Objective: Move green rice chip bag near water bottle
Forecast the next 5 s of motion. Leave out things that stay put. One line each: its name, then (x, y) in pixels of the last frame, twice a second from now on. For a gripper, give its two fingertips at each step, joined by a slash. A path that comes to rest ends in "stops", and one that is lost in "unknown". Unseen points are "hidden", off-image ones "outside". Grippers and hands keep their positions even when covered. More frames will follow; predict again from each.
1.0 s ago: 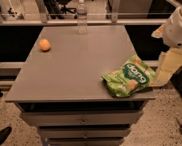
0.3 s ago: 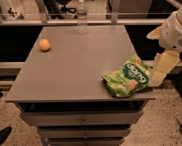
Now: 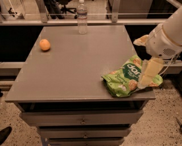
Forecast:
green rice chip bag: (132, 77) (132, 77) (132, 77) (131, 74) (130, 71) (129, 69) (129, 69) (122, 56) (115, 40) (110, 31) (107, 27)
robot gripper: (140, 87)/(134, 43) (132, 91)/(124, 50) (129, 97)/(118, 58) (125, 88)/(118, 59) (122, 79)/(118, 60) (120, 73)/(118, 60) (120, 73)/(118, 60) (114, 60)/(113, 47) (107, 43)/(107, 31) (103, 33)/(103, 22) (100, 29)/(101, 19)

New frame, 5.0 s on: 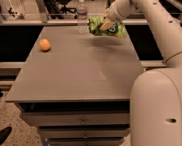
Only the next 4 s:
green rice chip bag: (107, 27) (105, 30) stops
robot gripper: (100, 29)/(101, 19) (98, 32)/(100, 21) (97, 33)/(99, 22) (97, 33)/(99, 22) (96, 34)/(100, 21) (96, 40)/(101, 15) (98, 40)/(102, 9) (110, 37)/(114, 3) (127, 38)/(132, 3)

